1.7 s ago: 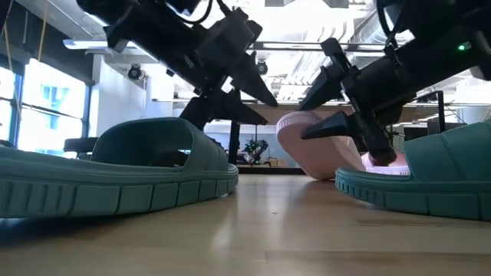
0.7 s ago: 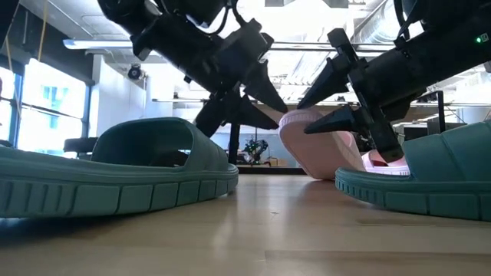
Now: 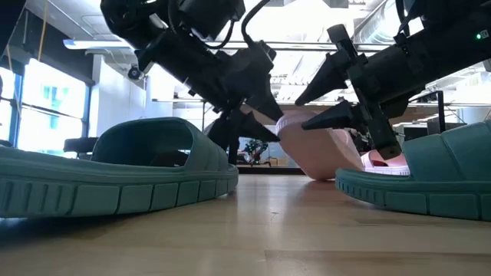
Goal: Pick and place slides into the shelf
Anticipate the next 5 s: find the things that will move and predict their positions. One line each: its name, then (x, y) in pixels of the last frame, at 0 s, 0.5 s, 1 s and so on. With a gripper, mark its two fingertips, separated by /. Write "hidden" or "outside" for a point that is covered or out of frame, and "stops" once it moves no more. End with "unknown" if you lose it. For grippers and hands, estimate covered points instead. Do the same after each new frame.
pink slide sandal: (320, 146) (321, 145) (323, 145) (333, 146) (342, 147) (346, 149) (350, 152) (355, 153) (361, 159) (357, 163) (356, 164)
robot's left gripper: (286, 123)/(280, 139) (290, 123)/(289, 127) (294, 116)/(293, 119) (308, 102)/(307, 104) (328, 124)/(327, 127) (327, 129)/(326, 132) (346, 132)/(346, 134) (356, 137)/(356, 140) (367, 137)/(368, 152) (366, 144)/(368, 166) (366, 144)/(364, 155)
robot's right gripper: (297, 106)/(302, 126) (296, 98)/(301, 119) outside outside outside outside outside outside outside outside outside

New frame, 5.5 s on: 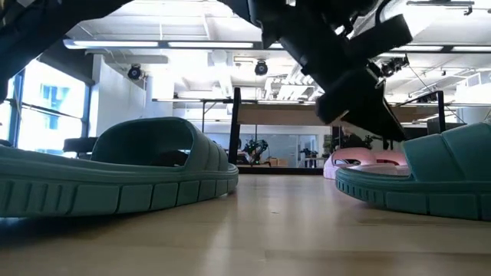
robot's left gripper: (399, 138)/(399, 141) (365, 171)/(365, 172) (368, 167)/(368, 167) (361, 173)/(361, 173) (362, 171)/(362, 171) (357, 182)/(357, 182) (359, 161)/(359, 161) (349, 79)/(349, 79) (265, 19)/(265, 19) outside outside

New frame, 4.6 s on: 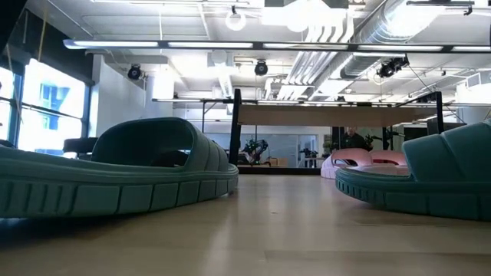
green slide sandal: (445, 178) (445, 178) (445, 178) (445, 178) (439, 176) (428, 173) (413, 124) (394, 62) (376, 1) (359, 4) (300, 1)
robot's left gripper: outside outside (251, 16)/(251, 16) (238, 4)/(238, 4) (237, 11)/(237, 11) (241, 19)/(241, 19) (256, 11)/(256, 11) (258, 2)/(258, 2) (256, 19)/(256, 19) outside (250, 7)/outside
robot's right gripper: outside outside outside outside (465, 110)/outside (433, 136)/(436, 139) (399, 63)/(399, 63) outside outside outside outside

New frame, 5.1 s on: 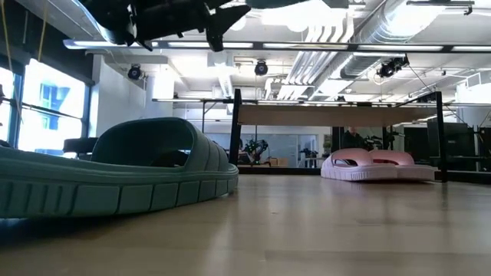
green slide sandal: (288, 0) hidden hidden (289, 1) (278, 4) (275, 8) (275, 14) stops
robot's left gripper: (250, 5)/outside outside (229, 14)/(226, 1) (229, 10)/outside (229, 13)/outside (228, 13)/(227, 5) (228, 15)/(228, 13) (229, 14)/(229, 12) stops
robot's right gripper: outside outside outside outside outside outside outside outside outside (293, 42)/(302, 61) (350, 24)/(359, 37)

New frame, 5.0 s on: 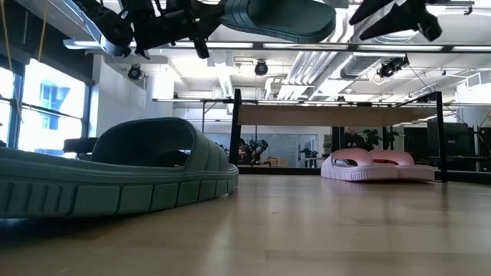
robot's right gripper: (350, 24)/(359, 37) (332, 14)/(338, 29) outside/(339, 7) (324, 4)/(330, 26) (329, 14)/(336, 32) (322, 13)/(328, 33) (323, 0)/(328, 23) outside/(325, 15) (310, 18)/(317, 37) (316, 19)/(323, 33) (315, 25)/(318, 30)

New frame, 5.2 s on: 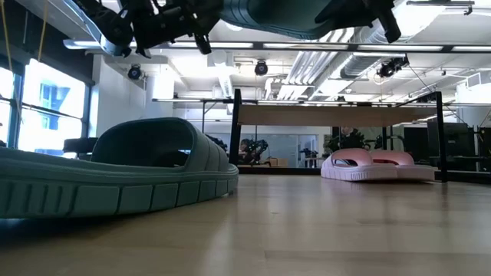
green slide sandal: (278, 12) (288, 2) (294, 9) (314, 49) (290, 96) (276, 120) (261, 74) (288, 13) hidden hidden hidden
green slide sandal: (117, 172) (117, 172) (117, 172) (117, 172) (117, 172) (109, 171) (49, 176) (35, 178) stops
robot's left gripper: (229, 5)/(227, 0) outside outside stops
robot's right gripper: (318, 22)/(321, 25) (334, 1)/(336, 5) outside (400, 16)/(403, 25) (311, 93)/(313, 99) (310, 111)/(314, 118) (341, 33)/(348, 45) outside outside outside outside

